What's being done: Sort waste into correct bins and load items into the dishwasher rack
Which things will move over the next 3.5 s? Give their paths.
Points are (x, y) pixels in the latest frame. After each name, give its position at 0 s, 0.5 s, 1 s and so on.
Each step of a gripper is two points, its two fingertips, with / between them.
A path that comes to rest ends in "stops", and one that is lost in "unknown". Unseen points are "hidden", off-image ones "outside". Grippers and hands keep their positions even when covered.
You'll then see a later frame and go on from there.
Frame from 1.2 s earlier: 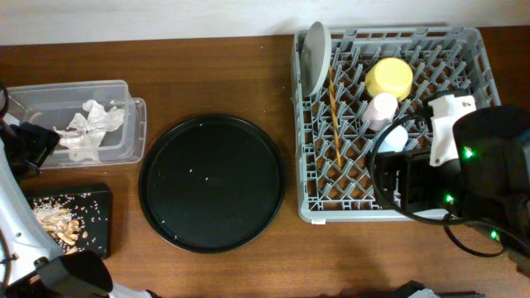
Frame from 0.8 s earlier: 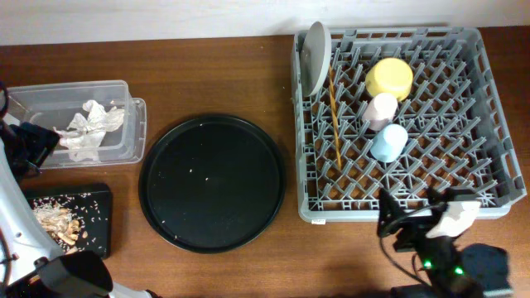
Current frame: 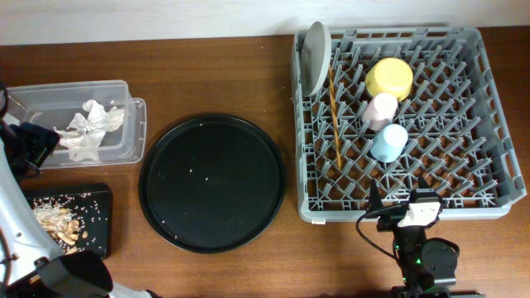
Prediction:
robot's left gripper: (20, 200)/(49, 155) (20, 200)/(49, 155) (84, 219)/(114, 180) (126, 196)/(166, 183) (128, 193)/(173, 188) stops

